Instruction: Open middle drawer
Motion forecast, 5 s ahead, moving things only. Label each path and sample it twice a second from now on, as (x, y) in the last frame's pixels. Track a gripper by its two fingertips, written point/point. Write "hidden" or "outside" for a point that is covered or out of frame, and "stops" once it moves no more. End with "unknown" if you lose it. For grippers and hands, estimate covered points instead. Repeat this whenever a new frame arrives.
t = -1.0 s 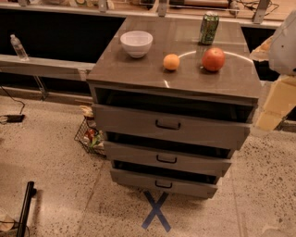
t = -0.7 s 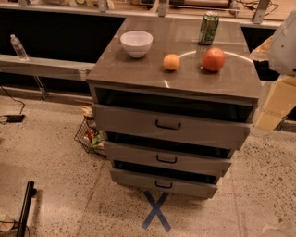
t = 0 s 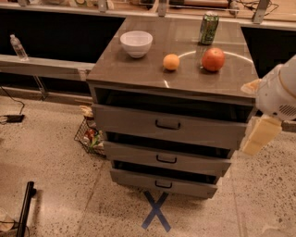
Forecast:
robot gripper: (241, 88)/(246, 153) (218, 111)/(223, 169) (211, 118)/(217, 173) (209, 123)/(216, 179) (208, 142)/(216, 198) (203, 151)/(210, 201) (202, 155)/(208, 203) (203, 157)/(208, 204) (204, 160)/(208, 204) (205, 157)/(207, 200) (204, 153)/(206, 197)

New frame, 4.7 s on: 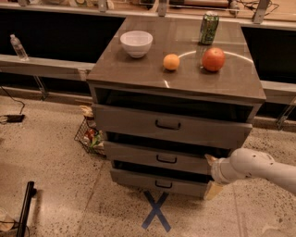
gray drawer with black handle: (166, 156) (166, 156) (166, 156) (166, 156) (166, 156) (166, 159) (165, 162) stops
robot gripper: (205, 156)/(206, 199) (204, 152)/(206, 196) (202, 150)/(203, 191) (204, 150)/(203, 185) (204, 152)/(202, 175) (204, 157)/(202, 175) (204, 160)/(203, 175) (204, 162)/(203, 175) (203, 158)/(203, 179) (203, 151)/(205, 186) (203, 149)/(206, 189)

